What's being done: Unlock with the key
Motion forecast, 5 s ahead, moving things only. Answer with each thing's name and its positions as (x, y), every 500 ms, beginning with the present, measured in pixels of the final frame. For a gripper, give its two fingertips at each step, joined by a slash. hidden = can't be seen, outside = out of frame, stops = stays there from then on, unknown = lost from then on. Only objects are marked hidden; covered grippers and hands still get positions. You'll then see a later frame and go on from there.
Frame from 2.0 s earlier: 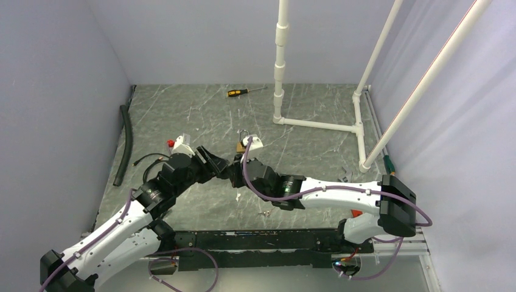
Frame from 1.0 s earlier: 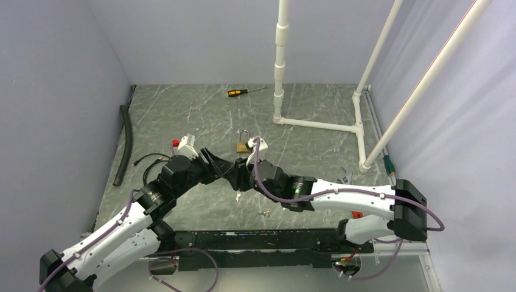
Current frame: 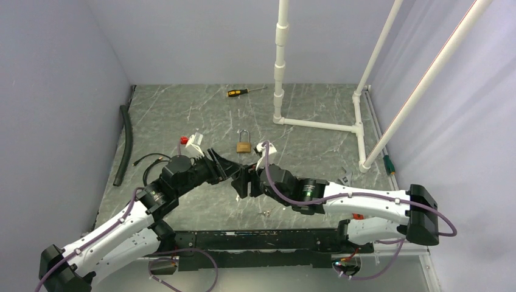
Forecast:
black padlock: (240, 172) (239, 171) (240, 171) (248, 172) (248, 172) (241, 182) (235, 192) (230, 194) (227, 194) stops
robot's left gripper: (234, 168)/(242, 165) (235, 167)/(242, 164) (231, 167)/(242, 163) (220, 166)/(229, 165) (220, 171)/(225, 176) (231, 174)/(233, 187) (230, 179)/(229, 194) (228, 183)/(228, 194) (232, 187)/(232, 192) (232, 185)/(232, 189) (231, 184)/(231, 187)
robot's right gripper: (232, 182)/(247, 176) (232, 175)/(240, 172) (234, 175)/(241, 173) (244, 177)/(251, 174) (246, 176)/(251, 173) (242, 189)/(245, 184) (235, 199)/(236, 193) (232, 201)/(233, 195) (230, 198)/(231, 192) stops

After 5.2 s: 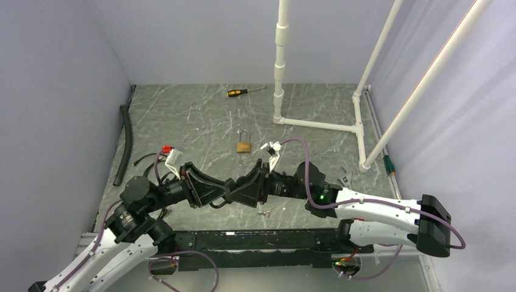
black padlock: (223, 194) (218, 196) (214, 193) (211, 193) (212, 197) (216, 197) (220, 195) (219, 191) (217, 189) (216, 186) (218, 182)
black-headed key: hidden (232, 183) (228, 181) (226, 182) (230, 188) (234, 189) (238, 186) (236, 183) (233, 180) (231, 177) (232, 172)
robot's left gripper: (229, 184)/(230, 187) (221, 187)/(224, 189) (216, 185)/(220, 187) (215, 183)/(218, 186) (215, 190)/(217, 194) (221, 189)/(223, 192) (224, 186)/(226, 190) (222, 183)/(225, 186) (219, 180)/(222, 184) (217, 178)/(220, 182) (217, 176)/(221, 180)
robot's right gripper: (226, 195)/(228, 188) (226, 189)/(232, 177) (248, 176)/(257, 166) (248, 182)/(251, 172) (245, 189)/(243, 181) (239, 188)/(237, 184) (235, 185)/(235, 185) (234, 183)/(234, 182) (231, 179)/(231, 179) (228, 176)/(228, 176) (229, 172)/(229, 172)

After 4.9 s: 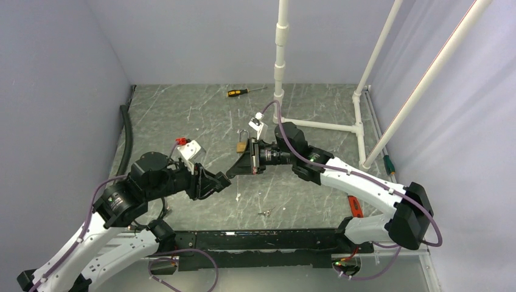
black padlock: (217, 184) (222, 177) (228, 175) (254, 187) (277, 186) (277, 186) (277, 186) (269, 183) (258, 180) (249, 181) (240, 178)
black-headed key: (231, 174) (236, 167) (238, 160) hidden (262, 181) (262, 181) (262, 181) (255, 181) (246, 183) (238, 187) (229, 185)
robot's left gripper: (217, 177)/(220, 181) (222, 169)/(226, 173) (227, 164)/(230, 167) (226, 166)/(226, 166) (226, 166)/(231, 172) (222, 165)/(229, 171) (221, 165)/(229, 171) (218, 162)/(231, 173) (219, 159)/(232, 166) (232, 166)/(240, 172) (237, 172)/(243, 175)
robot's right gripper: (228, 173)/(229, 173) (234, 164)/(234, 164) (236, 158)/(245, 154) (241, 168)/(250, 157) (259, 159)/(278, 157) (266, 172)/(288, 177) (262, 182)/(282, 185) (263, 183)/(274, 183) (252, 183)/(261, 177) (243, 188)/(251, 178) (234, 183)/(241, 174)

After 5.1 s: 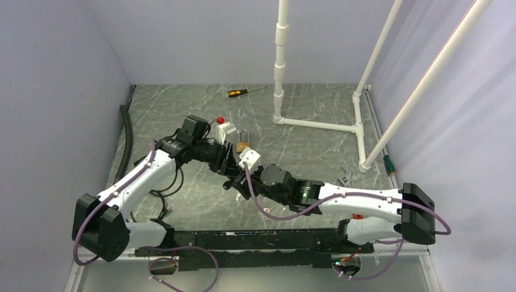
black padlock: (238, 177) (233, 173) (231, 171) (231, 170) (231, 171) (230, 172) (223, 170) (210, 174) (215, 177) (222, 177) (225, 177)
black-headed key: (227, 185) (222, 184) (219, 183) (218, 183) (218, 184) (219, 184) (214, 183) (207, 187) (214, 188) (221, 189) (223, 190)
robot's left gripper: (238, 173)/(243, 176) (236, 172)/(238, 173) (228, 172)/(231, 173) (228, 171)/(231, 172) (229, 171)/(232, 173) (231, 171)/(233, 172) (227, 169)/(230, 170) (210, 173)/(214, 173) (211, 179)/(215, 178) (224, 177)/(227, 175) (217, 183)/(228, 179)
robot's right gripper: (233, 182)/(241, 173) (227, 180)/(246, 161) (255, 146)/(272, 140) (248, 163)/(251, 162) (237, 169)/(238, 169) (233, 163)/(234, 163) (235, 162)/(236, 161) (252, 177)/(254, 176) (259, 178)/(261, 177) (259, 181)/(262, 180) (258, 183)/(262, 181)

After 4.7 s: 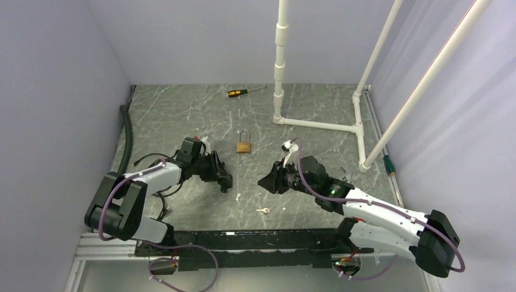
black padlock: (225, 177) (225, 177) (225, 177) (225, 177) (225, 177) (228, 179) (229, 180) (229, 180) (228, 180) (214, 172) (208, 169)
black-headed key: (223, 190) (223, 190) (223, 190) (223, 190) (223, 190) (224, 192) (224, 193) (224, 193) (223, 193) (212, 185) (207, 181)
robot's left gripper: (223, 178)/(229, 176) (212, 183)/(226, 179) (189, 155)/(211, 153) (167, 161)/(193, 160) (167, 162)/(193, 161) (167, 162)/(193, 161) (185, 165)/(209, 165) (214, 180)/(236, 183) (221, 181)/(236, 185) (210, 174)/(223, 175) (197, 173)/(218, 172)
robot's right gripper: (258, 182)/(262, 180) (257, 183)/(262, 181) (245, 185)/(257, 180) (216, 175)/(226, 173) (208, 177)/(216, 176) (213, 178)/(222, 177) (224, 158)/(242, 153) (250, 171)/(271, 165) (254, 172)/(275, 166) (255, 173)/(276, 170) (260, 199)/(281, 199)

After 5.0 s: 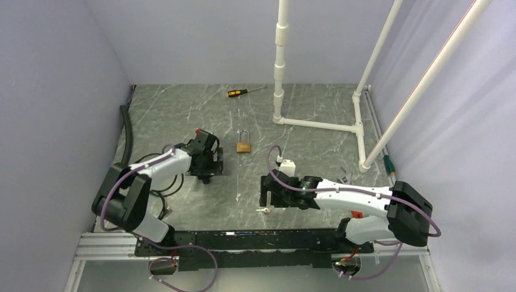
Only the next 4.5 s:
robot's left gripper: (198, 174)/(219, 173) (214, 175)/(235, 180) (201, 161)/(224, 166) (195, 170)/(217, 178) stops
robot's right gripper: (261, 200)/(282, 200) (268, 194)/(287, 193) (266, 206)/(283, 209) (258, 206)/(273, 209) (263, 208)/(272, 209) (264, 206)/(264, 206) (265, 204)/(265, 204) (267, 200)/(267, 200) (256, 206)/(264, 202) (255, 210)/(260, 205)

